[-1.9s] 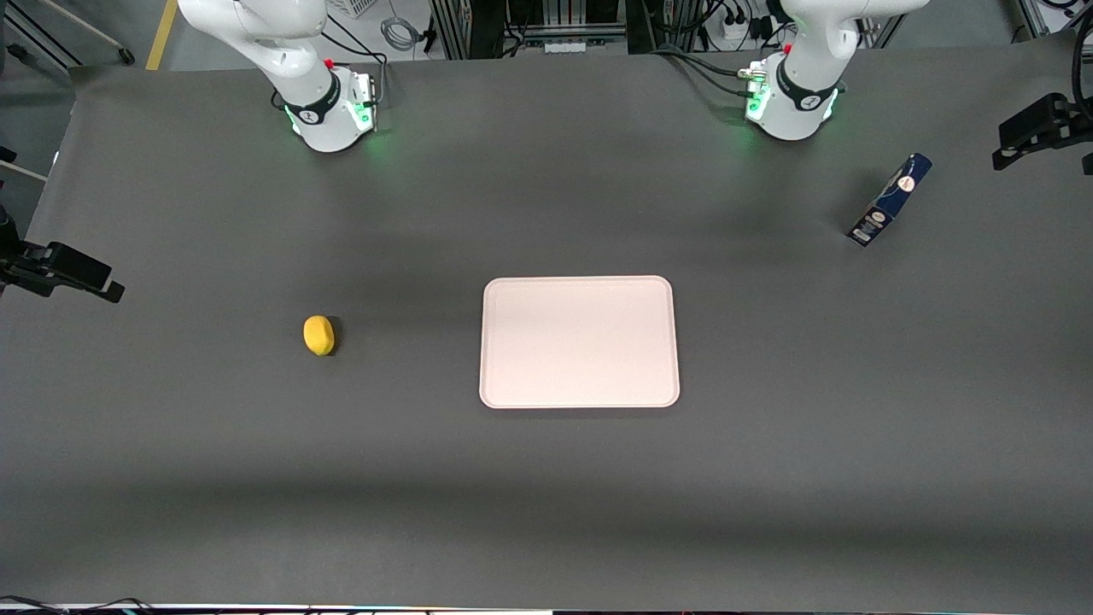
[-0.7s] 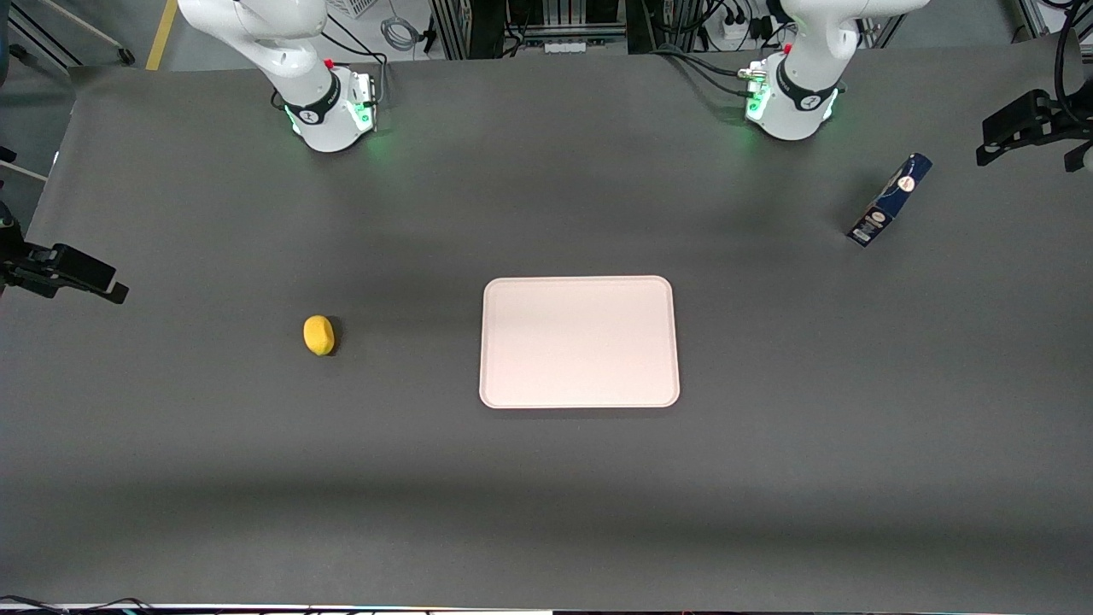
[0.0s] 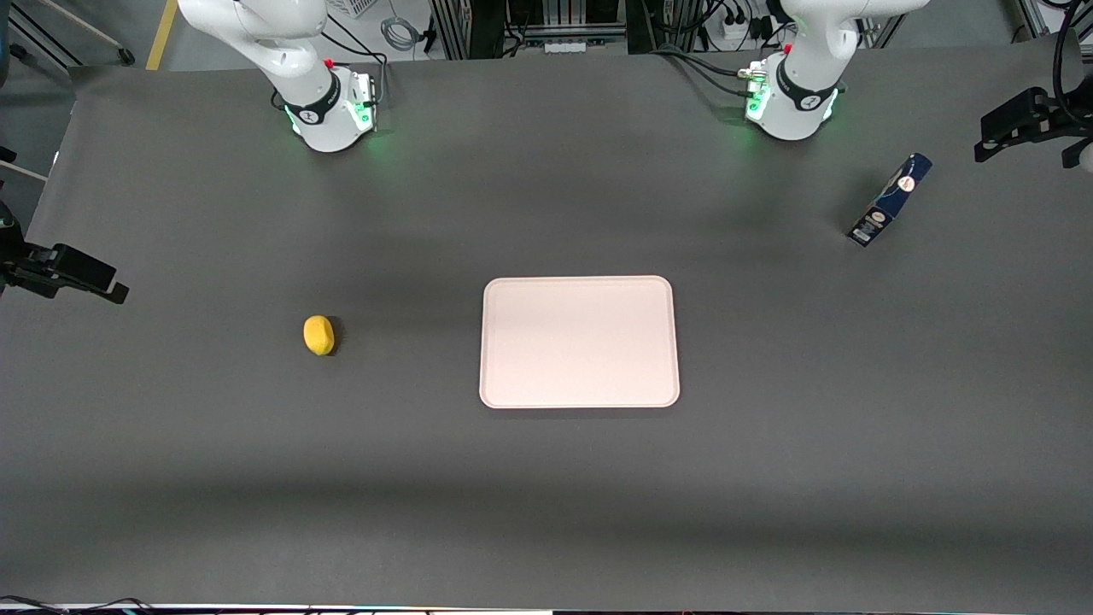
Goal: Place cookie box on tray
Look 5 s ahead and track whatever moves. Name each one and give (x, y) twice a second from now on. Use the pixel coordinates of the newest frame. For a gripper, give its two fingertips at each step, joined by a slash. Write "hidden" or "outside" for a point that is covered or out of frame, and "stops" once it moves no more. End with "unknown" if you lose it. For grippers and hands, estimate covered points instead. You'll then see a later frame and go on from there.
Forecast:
right gripper: outside outside outside (1040, 70)/(1072, 91) (963, 129)/(1000, 148) (923, 164)/(957, 183) (913, 188)/(947, 206) (898, 196)/(931, 215) (891, 191)/(924, 211) (887, 191)/(916, 210) (889, 194)/(906, 206)

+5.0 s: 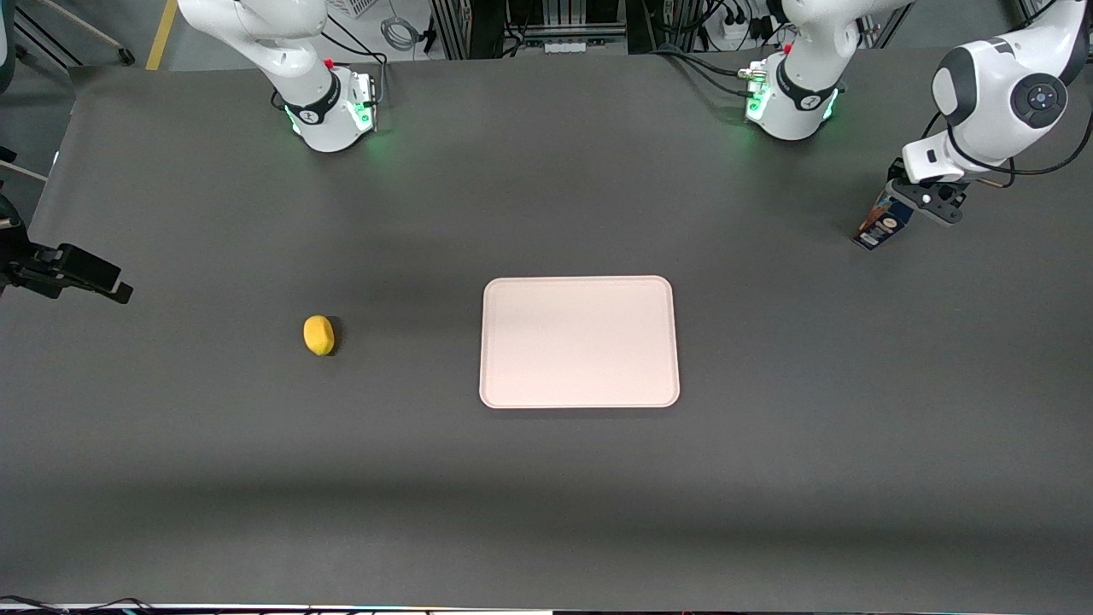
dark blue cookie box: (893, 205) (913, 200) (999, 181) (1047, 135) (901, 140) (777, 202) (701, 267) (660, 315) (656, 334) stops
right gripper: (890, 195)/(905, 205) (913, 191)/(929, 202) (1006, 168)/(1026, 178) (1067, 108)/(1089, 121) (910, 122)/(940, 129) (779, 195)/(804, 199) (697, 266)/(720, 267) (652, 316)/(674, 316) (647, 335)/(669, 335) (644, 341)/(680, 341) (726, 336)/(780, 328)

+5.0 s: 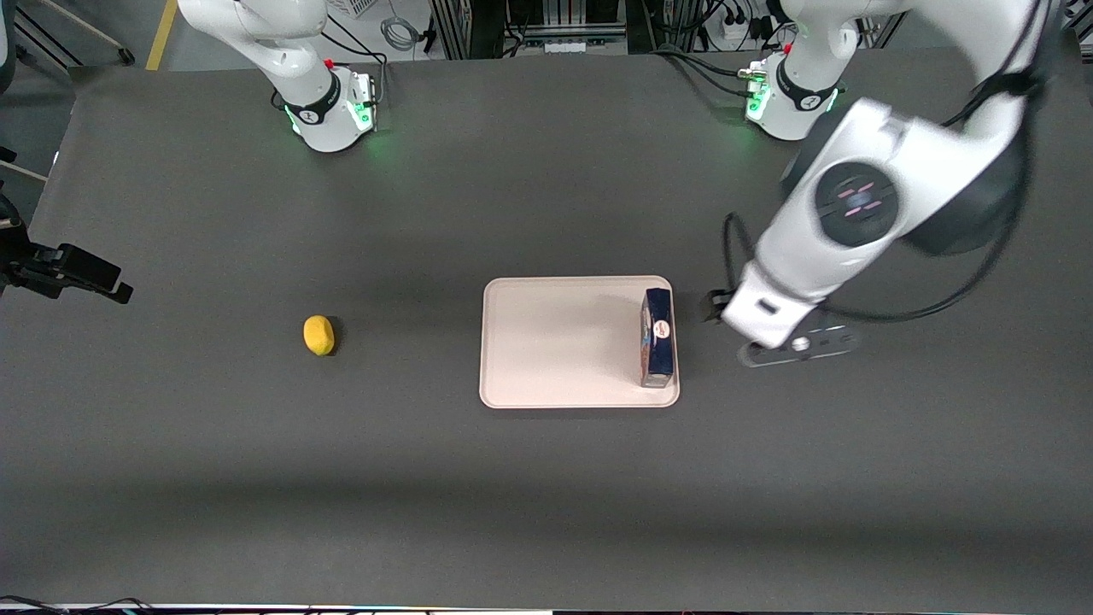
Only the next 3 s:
right gripper: (738, 335)/(792, 326) (919, 267)/(978, 267) (986, 221)/(1044, 226) (1038, 215)/(1091, 219) outside outside outside

